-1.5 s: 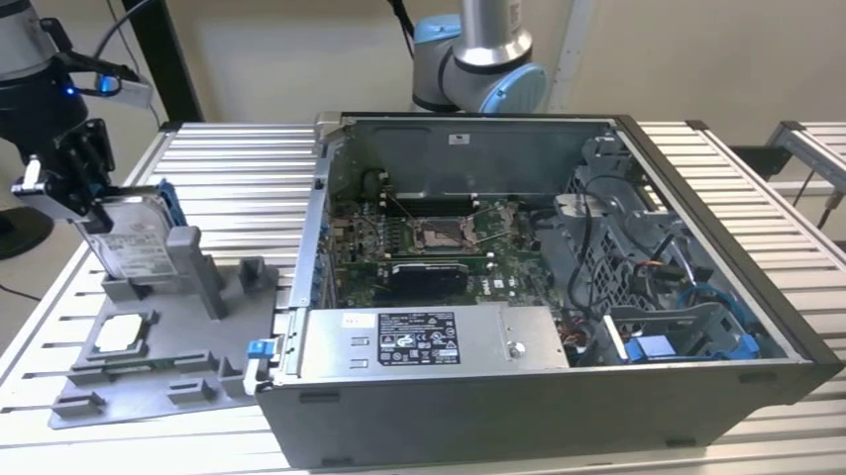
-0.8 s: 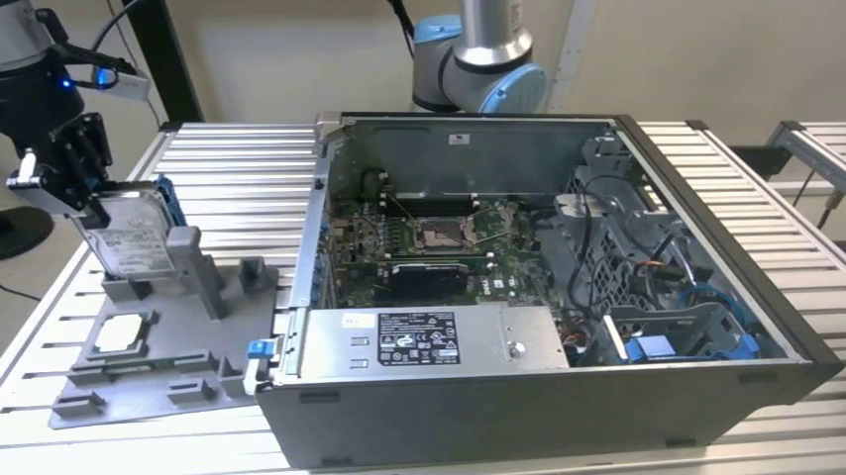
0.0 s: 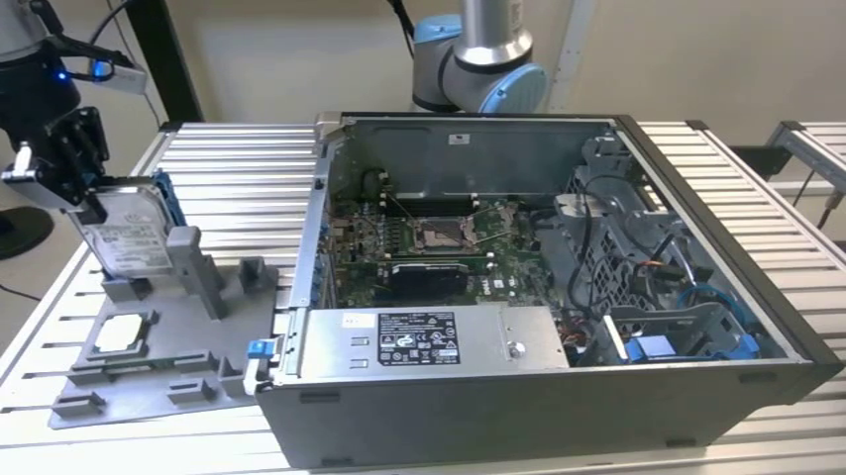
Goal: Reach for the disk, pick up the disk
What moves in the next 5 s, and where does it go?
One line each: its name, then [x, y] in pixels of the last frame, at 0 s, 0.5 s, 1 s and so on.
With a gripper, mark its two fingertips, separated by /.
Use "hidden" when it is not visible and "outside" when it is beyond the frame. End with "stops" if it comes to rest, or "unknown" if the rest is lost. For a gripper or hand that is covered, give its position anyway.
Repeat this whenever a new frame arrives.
hard disk in blue caddy: [136, 231] [135, 230] [135, 229] [134, 228] [134, 227] [132, 223] [130, 218] [128, 212] [126, 207] [120, 193] [114, 181]
gripper: [97, 213]/[97, 213] [95, 210]/[95, 210] [95, 209]/[95, 209] [94, 209]/[94, 209] [94, 209]/[94, 209] [94, 208]/[94, 208] [94, 202]/[94, 202] [96, 198]/[96, 198] [91, 189]/[91, 189] [83, 172]/[83, 172] [76, 158]/[76, 158]

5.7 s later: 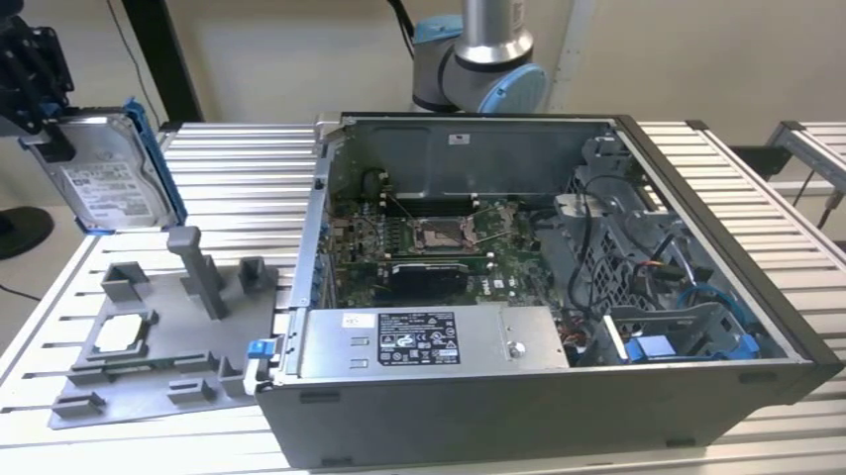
hard disk in blue caddy: [110, 172] [107, 165] [104, 161] [102, 156] [99, 152] [95, 146] [92, 140] [88, 132] [84, 125] [80, 119] [76, 112]
gripper: [71, 148]/[71, 148] [69, 142]/[69, 142] [66, 138]/[66, 138] [64, 134]/[64, 134] [62, 128]/[62, 128] [59, 122]/[59, 122] [55, 115]/[55, 115] [51, 106]/[51, 106] [47, 98]/[47, 98] [44, 92]/[44, 92] [40, 84]/[40, 84]

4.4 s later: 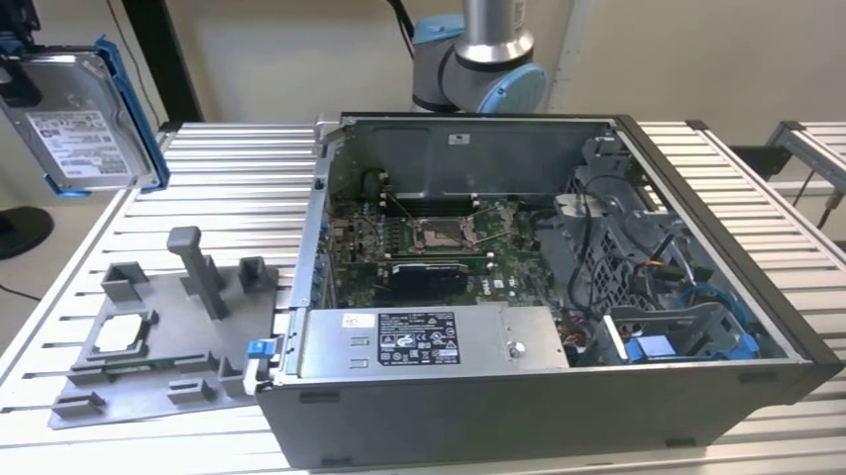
hard disk in blue caddy: [81, 120] [76, 113] [72, 107] [68, 99] [63, 91] [59, 83] [55, 75] [52, 69] [49, 65] [47, 62] [45, 58]
gripper: [45, 93]/[45, 93] [41, 85]/[41, 85] [37, 77]/[37, 77] [34, 71]/[34, 71] [29, 60]/[29, 60] [24, 50]/[24, 50] [20, 42]/[20, 42] [14, 30]/[14, 30] [11, 22]/[11, 22] stops

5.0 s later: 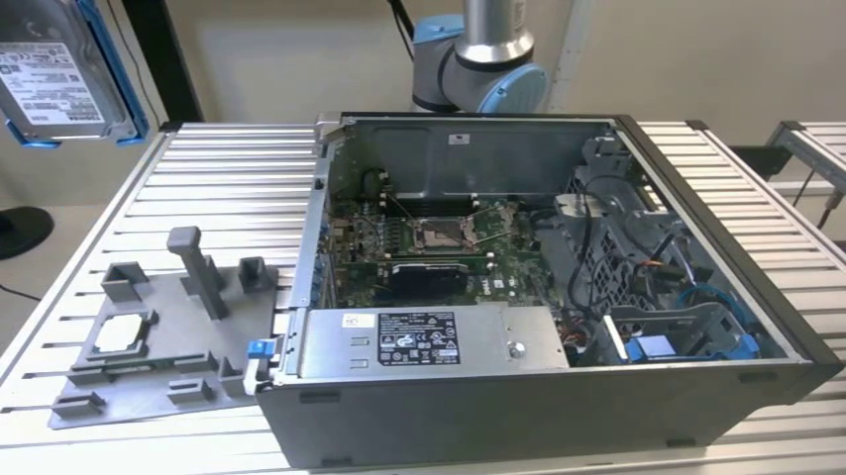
hard disk in blue caddy: [45, 58] [50, 58] [56, 58] [63, 58] [71, 58] [74, 58] [80, 58] [93, 58] [106, 58] [119, 58] [132, 58]
gripper: [10, 21]/[10, 21] [16, 21]/[16, 21] [26, 22]/[26, 22] [39, 22]/[39, 22] [47, 23]/[47, 23] [48, 23]/[48, 23] [57, 23]/[57, 23] [72, 24]/[72, 24] [87, 25]/[87, 25] [102, 26]/[102, 26] [116, 27]/[116, 27]

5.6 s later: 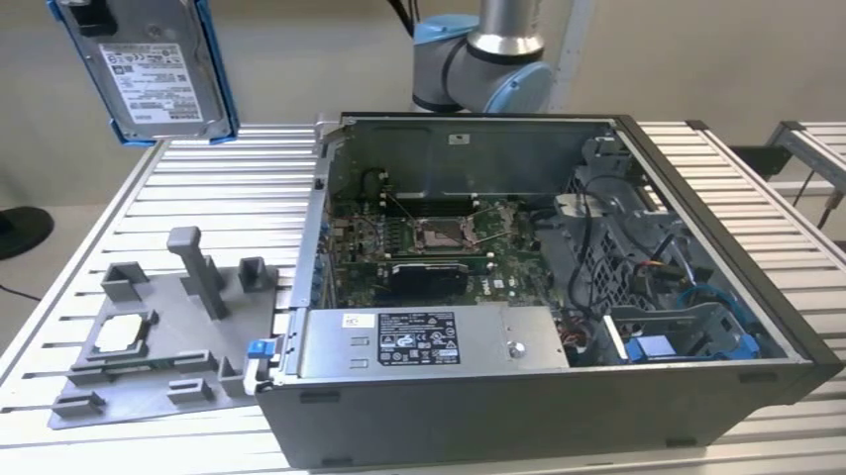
hard disk in blue caddy: [149, 58] [163, 58] [178, 58] [193, 58] [208, 58] [223, 58] [238, 58] [256, 58] [273, 58] [289, 58] [304, 58]
gripper: [132, 28]/[132, 28] [147, 29]/[147, 29] [162, 30]/[162, 30] [178, 31]/[178, 31] [195, 31]/[195, 31] [213, 33]/[213, 33] [230, 34]/[230, 34] [248, 35]/[248, 35] [266, 36]/[266, 36] [282, 37]/[282, 37] [298, 38]/[298, 38]

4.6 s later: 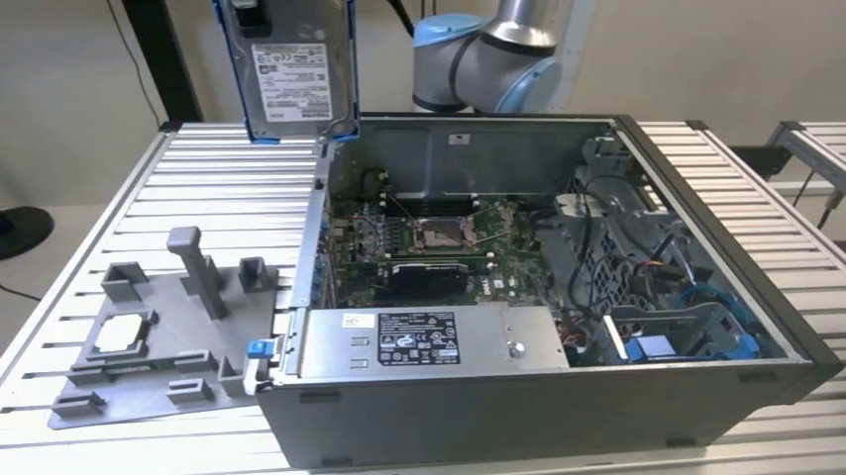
hard disk in blue caddy: [292, 58] [306, 58] [321, 58] [336, 58] [350, 58] [366, 58] [381, 58] [396, 58] [410, 58] [425, 58] [436, 58]
gripper: [285, 37]/[285, 37] [301, 38]/[301, 38] [316, 39]/[316, 39] [331, 40]/[331, 40] [346, 41]/[346, 41] [361, 42]/[361, 42] [376, 42]/[376, 42] [391, 43]/[391, 43] [405, 44]/[405, 44] [420, 45]/[420, 45] [433, 46]/[433, 46]

